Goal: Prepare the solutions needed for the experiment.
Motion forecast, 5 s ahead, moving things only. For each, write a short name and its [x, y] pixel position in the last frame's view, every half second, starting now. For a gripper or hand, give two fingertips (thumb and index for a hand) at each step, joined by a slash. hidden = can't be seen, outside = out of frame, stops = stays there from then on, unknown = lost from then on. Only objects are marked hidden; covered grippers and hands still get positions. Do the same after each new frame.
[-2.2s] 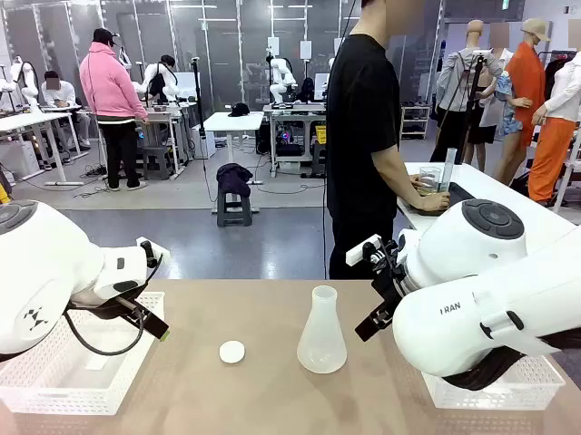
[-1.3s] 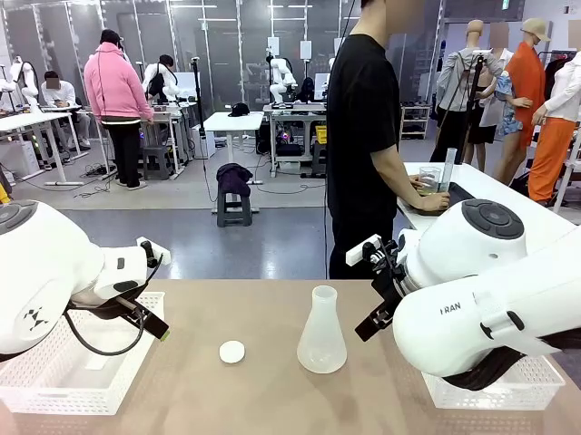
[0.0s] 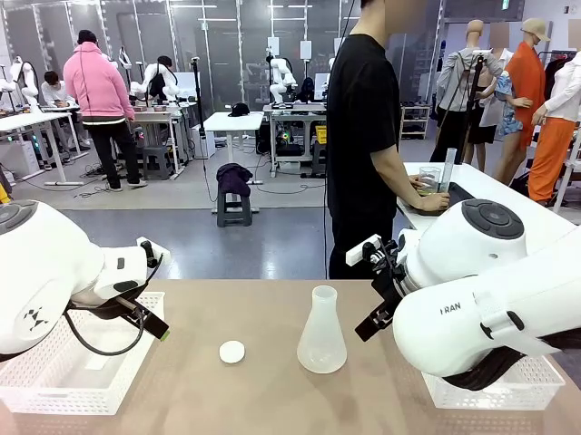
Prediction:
plastic graduated cylinder: [447, 175] [447, 175] [447, 175] [446, 174] [445, 173] [399, 171] [340, 175] [290, 179] [275, 188] [259, 197] [241, 210]
clear measuring beaker with handle: [429, 180] [429, 180] [429, 180] [429, 180] [429, 180] [407, 178] [373, 178] [343, 181] [329, 195] [315, 210] [301, 226]
hand on the left: [446, 193]/[449, 197] [446, 193]/[449, 197] [446, 193]/[449, 197] [444, 191]/[448, 194] [441, 187]/[446, 190] [397, 184]/[402, 189] [340, 187]/[345, 193] [292, 191]/[295, 198] [279, 201]/[278, 210] [267, 212]/[261, 222] [250, 226]/[243, 235]
hand on the right: [425, 184]/[434, 178] [425, 184]/[434, 178] [425, 184]/[434, 178] [425, 184]/[434, 177] [424, 184]/[433, 177] [399, 181]/[412, 176] [362, 178]/[382, 179] [332, 178]/[355, 184] [325, 191]/[341, 204] [319, 204]/[327, 224] [303, 216]/[314, 243]
robot's left gripper: [164, 336]/[135, 316] [164, 318]/[133, 309] [116, 283]/[94, 299] [93, 254]/[83, 289] [99, 248]/[94, 285] [96, 250]/[91, 287] stops
robot's right gripper: [393, 312]/[362, 335] [390, 302]/[354, 314] [417, 284]/[383, 266] [427, 281]/[398, 249] [435, 284]/[405, 254] [448, 285]/[417, 260] [506, 255]/[479, 263] [500, 248]/[481, 262] [502, 247]/[485, 262] [496, 279]/[490, 299] [487, 301]/[488, 320]

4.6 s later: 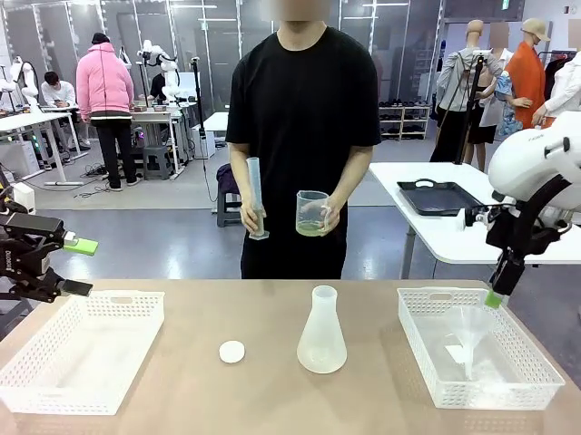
translucent plastic funnel: [468, 334] [468, 334] [468, 334] [469, 334] [469, 332] [467, 327] [473, 299] [486, 247] [492, 224] [478, 218] [437, 214]
plastic graduated cylinder: [256, 198] [237, 213] [231, 219] [227, 222] [224, 223] [221, 226] [228, 231] [240, 237] [240, 243] stops
clear measuring beaker with handle: [312, 213] [299, 229] [295, 233] [295, 234] [295, 233] [293, 234] [300, 240] [314, 250] [317, 255] stops
hand on the left: [264, 214]/[258, 224] [246, 229]/[240, 238] [240, 236]/[233, 244] [237, 239]/[230, 247] [235, 240]/[227, 249] [232, 243]/[224, 252] [239, 248]/[231, 257] [251, 251]/[243, 264] stops
hand on the right: [318, 207]/[324, 227] [300, 218]/[312, 246] [290, 224]/[309, 252] [284, 227]/[309, 253] [284, 226]/[309, 251] [282, 226]/[307, 252] [290, 231]/[315, 258] [304, 240]/[330, 267] [304, 245]/[332, 272] stops
robot's right gripper: [495, 285]/[491, 305] [484, 303]/[486, 322] [480, 312]/[488, 329] [477, 323]/[484, 332] [476, 330]/[478, 332] [476, 329]/[476, 329] [477, 308]/[477, 308] [492, 252]/[492, 253] [503, 229]/[503, 230] [501, 227]/[501, 229] [445, 212]/[445, 213]

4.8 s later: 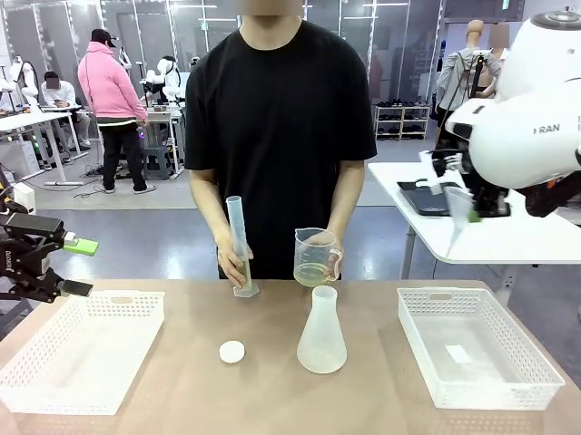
translucent plastic funnel: [464, 212] [397, 216] [341, 219] [331, 217] [332, 222] [336, 237] [331, 249] [326, 259] [324, 270] [323, 276] [320, 280]
robot's right gripper: [478, 220]/[478, 221] [402, 211]/[403, 212] [352, 220]/[353, 221] [347, 220]/[348, 222] [348, 224]/[349, 226] [351, 241]/[352, 242] [345, 251]/[346, 253] [339, 262]/[340, 263] [338, 274]/[339, 275] [336, 277]/[341, 283] [336, 278]/[341, 283]

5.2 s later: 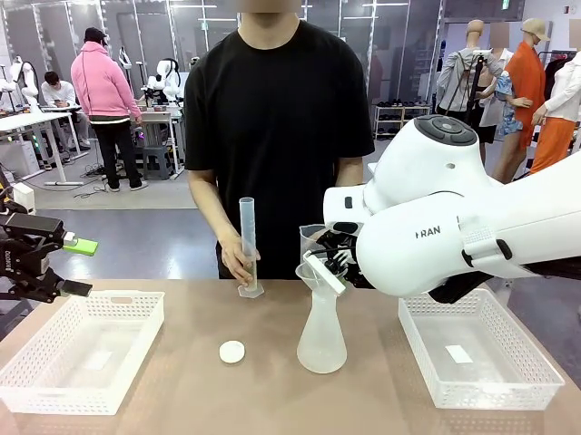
plastic graduated cylinder: [249, 247] [249, 249] [249, 249] [249, 250] [249, 250] [249, 250] [245, 250] [247, 248] [251, 245] [255, 243] [260, 241]
clear measuring beaker with handle: [319, 253] [319, 253] [319, 254] [319, 254] [319, 253] [322, 251] [332, 247] [362, 235] [370, 235] [372, 238] [373, 241]
hand on the left: [259, 257]/[251, 266] [259, 258]/[251, 267] [258, 258]/[251, 267] [258, 259]/[251, 268] [258, 259]/[250, 268] [258, 259]/[250, 268] [253, 260]/[247, 265] [247, 251]/[245, 260] [245, 244]/[246, 257] [244, 238]/[248, 254] [244, 232]/[250, 251]
hand on the right: [306, 243]/[334, 269] [306, 243]/[334, 269] [306, 243]/[334, 270] [306, 243]/[334, 269] [307, 242]/[336, 267] [310, 239]/[340, 260] [320, 236]/[352, 257] [344, 228]/[389, 246] [352, 231]/[398, 239] [354, 237]/[399, 235] [357, 243]/[399, 231]
robot's right gripper: [336, 278]/[341, 283] [336, 278]/[340, 283] [333, 276]/[338, 282] [319, 260]/[337, 278] [320, 255]/[346, 282] [379, 240]/[409, 271] [459, 250]/[490, 282] [459, 249]/[489, 281] [493, 282]/[513, 310] [456, 295]/[461, 295] [445, 294]/[447, 284]

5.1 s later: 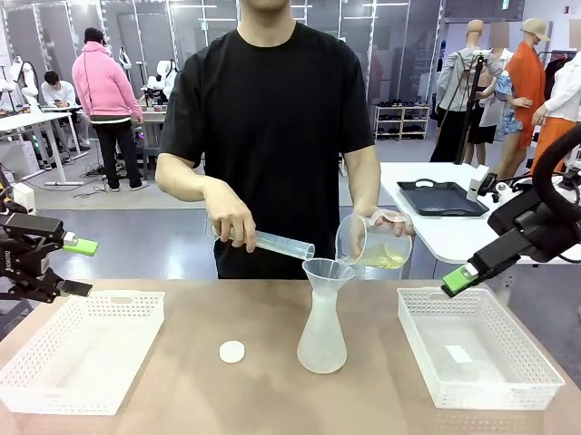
plastic graduated cylinder: [261, 240] [261, 238] [261, 235] [261, 231] [262, 227] [264, 226] [266, 230] [256, 236] [239, 239] [249, 235] [287, 229]
clear measuring beaker with handle: [373, 241] [372, 241] [370, 242] [368, 240] [365, 237] [362, 236] [363, 235] [359, 233] [342, 233] [346, 232] [392, 236]
hand on the left: [243, 231]/[251, 250] [244, 228]/[251, 248] [244, 226]/[251, 245] [245, 223]/[251, 241] [247, 218]/[253, 237] [248, 217]/[254, 235] [253, 221]/[258, 241] [255, 234]/[256, 251] [249, 246]/[244, 254] [258, 240]/[254, 247] [295, 233]/[292, 243]
hand on the right: [358, 245]/[399, 230] [356, 245]/[397, 230] [354, 245]/[393, 229] [355, 243]/[385, 224] [357, 243]/[377, 217] [358, 245]/[370, 215] [355, 240]/[380, 224] [338, 227]/[385, 242] [320, 225]/[359, 247] [324, 224]/[363, 244] [369, 229]/[408, 234]
robot's right gripper: [446, 294]/[448, 286] [455, 297]/[447, 269] [447, 282]/[443, 245] stops

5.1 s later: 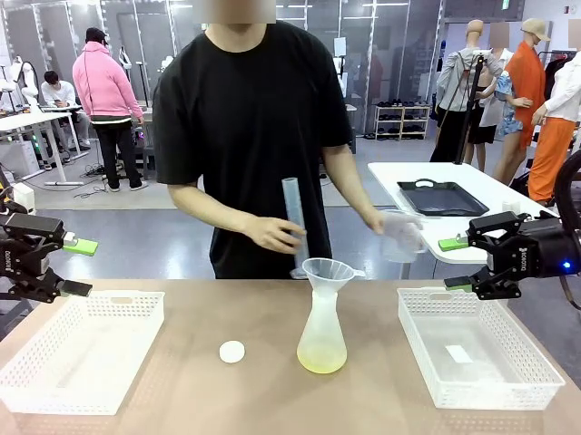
plastic graduated cylinder: [296, 228] [391, 237] [421, 283] [428, 283] stops
clear measuring beaker with handle: [403, 237] [465, 275] [462, 304] [464, 308] stops
hand on the left: [304, 231]/[300, 243] [398, 235]/[401, 250] [428, 275]/[430, 294] [425, 276]/[425, 292] [306, 258]/[306, 268] [216, 268]/[210, 277] [204, 275]/[198, 286] [210, 277]/[205, 289] [217, 279]/[210, 290] stops
hand on the right: [379, 230]/[418, 232] [439, 269]/[482, 265] [438, 295]/[491, 290] [440, 291]/[496, 290] [397, 258]/[423, 264] [332, 262]/[339, 270] [328, 259]/[335, 269] [330, 260]/[338, 270] [342, 263]/[349, 272] stops
robot's right gripper: [445, 283]/[440, 247] [418, 260]/[401, 236] [396, 254]/[373, 246] [392, 248]/[368, 244] [393, 245]/[371, 245] [368, 248]/[350, 252] [359, 259]/[342, 263] [353, 268]/[337, 271] [346, 275]/[336, 277] [341, 278]/[338, 278] [339, 275]/[338, 275]

